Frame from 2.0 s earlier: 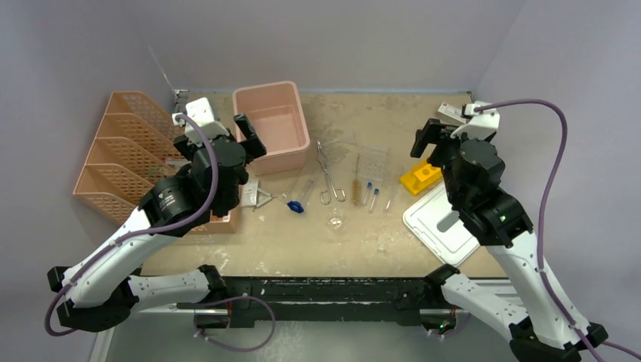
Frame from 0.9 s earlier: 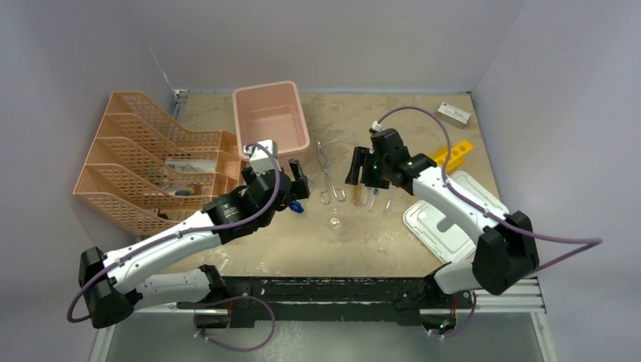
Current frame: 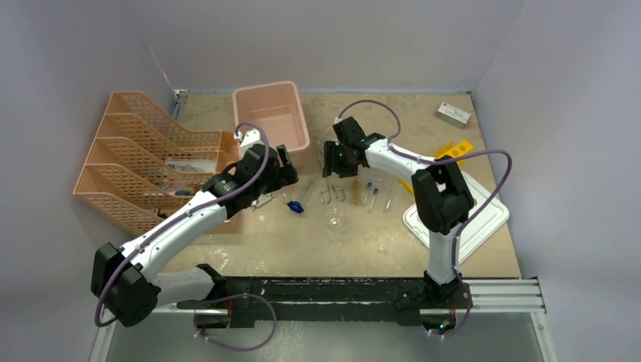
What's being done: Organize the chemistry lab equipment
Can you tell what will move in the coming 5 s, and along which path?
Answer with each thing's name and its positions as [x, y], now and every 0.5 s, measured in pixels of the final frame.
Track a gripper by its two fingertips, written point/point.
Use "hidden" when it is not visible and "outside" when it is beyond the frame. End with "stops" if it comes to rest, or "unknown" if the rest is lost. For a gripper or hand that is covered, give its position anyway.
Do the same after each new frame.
metal crucible tongs: [329, 175] [329, 175] [329, 175] [331, 176] [333, 176] [336, 167] [342, 167] [342, 161] [342, 155] [333, 135] [277, 116]
robot's left gripper: [267, 180]/[295, 171] [258, 166]/[283, 155] [254, 159]/[280, 149] [252, 152]/[278, 142] [256, 151]/[280, 141] [271, 145]/[294, 136] [306, 154]/[330, 150] [328, 161]/[345, 158] [347, 159]/[349, 158] [339, 134]/[341, 134] [274, 104]/[276, 104]
robot's right gripper: [324, 175]/[339, 175] [314, 152]/[325, 152] [314, 147]/[321, 146] [317, 144]/[320, 143] [319, 145]/[319, 145] [322, 122]/[322, 122] [333, 126]/[333, 126] [338, 113]/[338, 113] [339, 112]/[339, 112] [345, 97]/[361, 98] [349, 89]/[364, 92]

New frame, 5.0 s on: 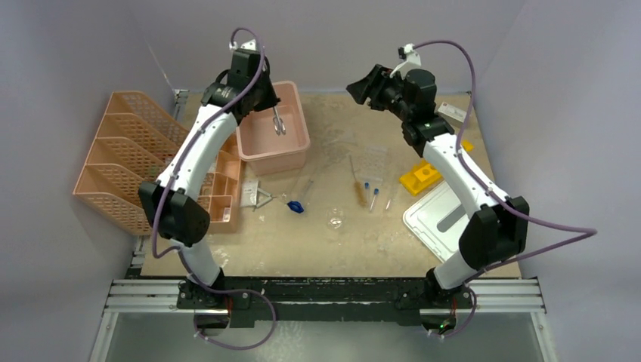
metal crucible tongs: [276, 115] [283, 131] stops
tan test tube brush: [358, 184] [358, 184] [358, 184] [358, 184] [358, 184] [358, 184] [358, 184] [358, 183] [348, 159] [334, 140] [326, 135]
robot's left gripper: [275, 101]/[277, 100] [285, 137]/[287, 136] [286, 138]/[293, 135] [280, 126]/[291, 121] [294, 110]/[306, 108] [295, 117]/[308, 116] [292, 110]/[306, 108] [291, 109]/[305, 108] [296, 106]/[309, 103] [320, 98]/[329, 95] [328, 108]/[329, 108]
robot's right gripper: [349, 86]/[364, 89] [349, 107]/[366, 108] [355, 109]/[372, 109] [358, 111]/[375, 111] [354, 141]/[369, 142] [346, 167]/[353, 166] [350, 173]/[357, 172] [352, 173]/[352, 173] [341, 137]/[341, 137] [325, 122]/[325, 122] [321, 118]/[321, 118]

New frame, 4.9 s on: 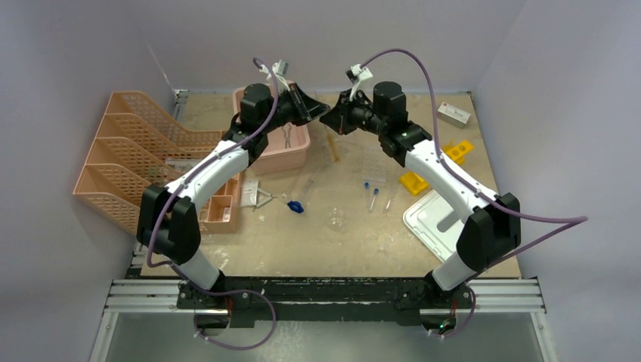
tan test tube brush: [330, 137] [307, 120] [285, 127] [290, 131] stops
graduated cylinder with blue base: [301, 196] [301, 196] [301, 196] [301, 196] [301, 196] [301, 196] [301, 196] [301, 196] [302, 196] [305, 196] [316, 178]
robot's left gripper: [328, 107]/[329, 107] [304, 92]/[305, 92] [282, 108]/[283, 107] [287, 120]/[290, 118] [286, 120]/[296, 115] [289, 100]/[304, 97] [317, 148]/[334, 154] [310, 185]/[319, 190] [301, 191]/[311, 196] [303, 193]/[310, 196] [313, 182]/[319, 184]
robot's right gripper: [321, 118]/[321, 118] [329, 113]/[338, 110] [341, 111]/[351, 109] [345, 114]/[356, 112] [347, 113]/[359, 111] [350, 119]/[367, 119] [373, 133]/[387, 140] [374, 141]/[385, 147] [374, 142]/[385, 147] [374, 139]/[386, 145] [376, 136]/[388, 141]

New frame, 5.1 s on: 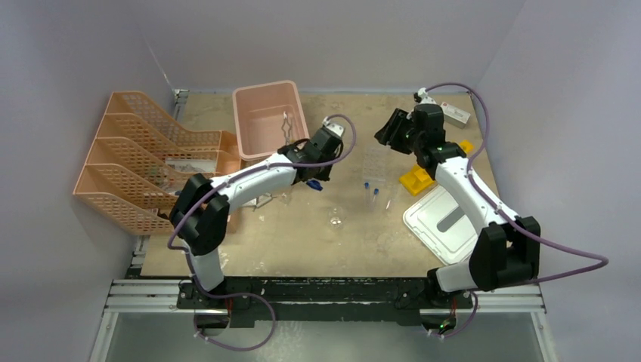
graduated cylinder with blue base: [319, 173] [287, 108] [283, 132] [283, 136] stops
small clear glass flask: [287, 194] [287, 194] [287, 194] [287, 194] [287, 194] [287, 194] [287, 194] [287, 194] [287, 193] [290, 194] [299, 199]
robot's left gripper: [319, 169]/[325, 171] [287, 104]/[294, 103] [281, 131]/[286, 130] [283, 141]/[289, 140] [283, 139]/[296, 136] [277, 117]/[294, 114] [315, 142]/[326, 148] [299, 167]/[314, 178] [287, 176]/[302, 185] [289, 180]/[300, 185] [298, 188]/[304, 190]
robot's right gripper: [377, 134]/[389, 139] [386, 116]/[399, 120] [379, 126]/[392, 131] [379, 119]/[391, 124] [379, 119]/[392, 123] [381, 119]/[395, 123] [381, 129]/[392, 133] [382, 141]/[393, 145] stops

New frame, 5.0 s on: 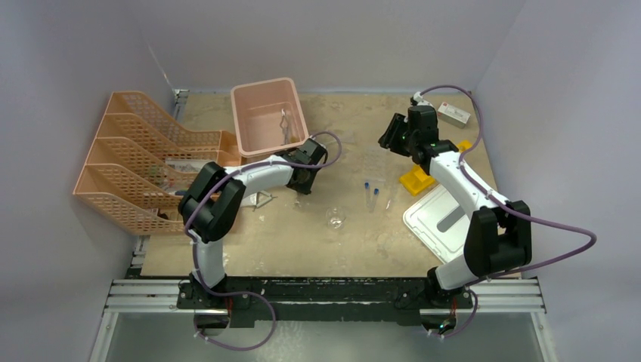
small clear glass flask: [299, 199] [299, 198] [302, 176] [279, 122] [273, 127] [276, 138] stops
robot's left gripper: [298, 188]/[304, 190] [302, 192]/[304, 192] [315, 168]/[316, 168] [284, 107]/[286, 107] [275, 123]/[276, 123] [278, 136]/[279, 136] [278, 136]/[287, 135] [279, 127]/[292, 126] [284, 103]/[298, 103] [294, 107]/[308, 106] [294, 111]/[307, 108]
robot's right gripper: [381, 140]/[391, 144] [381, 140]/[391, 144] [384, 137]/[395, 141] [384, 134]/[395, 138] [381, 132]/[391, 136] [382, 126]/[393, 130] [382, 126]/[394, 129] [382, 126]/[395, 130] [377, 137]/[391, 140] [353, 130]/[365, 131] [343, 136]/[351, 137]

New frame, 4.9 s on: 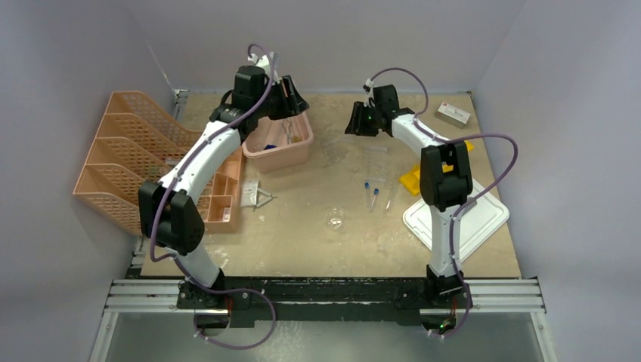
clear plastic funnel: [344, 139] [342, 138] [343, 97] [337, 97] [334, 98] [332, 101] [314, 103] [273, 107] [272, 115] stops
robot's left gripper: [294, 108]/[308, 105] [294, 115]/[307, 112] [299, 104]/[312, 95] [309, 98]/[316, 88] [313, 89]/[315, 86] [316, 99]/[317, 97] [307, 97]/[308, 96] [260, 100]/[262, 99] [259, 113]/[260, 113] [252, 111]/[259, 110] [256, 91]/[268, 89]
robot's right gripper: [346, 132]/[355, 133] [340, 136]/[340, 136] [344, 97]/[344, 97] [339, 98]/[339, 98] [337, 100]/[337, 100] [337, 102]/[337, 102] [334, 103]/[340, 105] [339, 109]/[347, 110] [353, 122]/[365, 124] stops

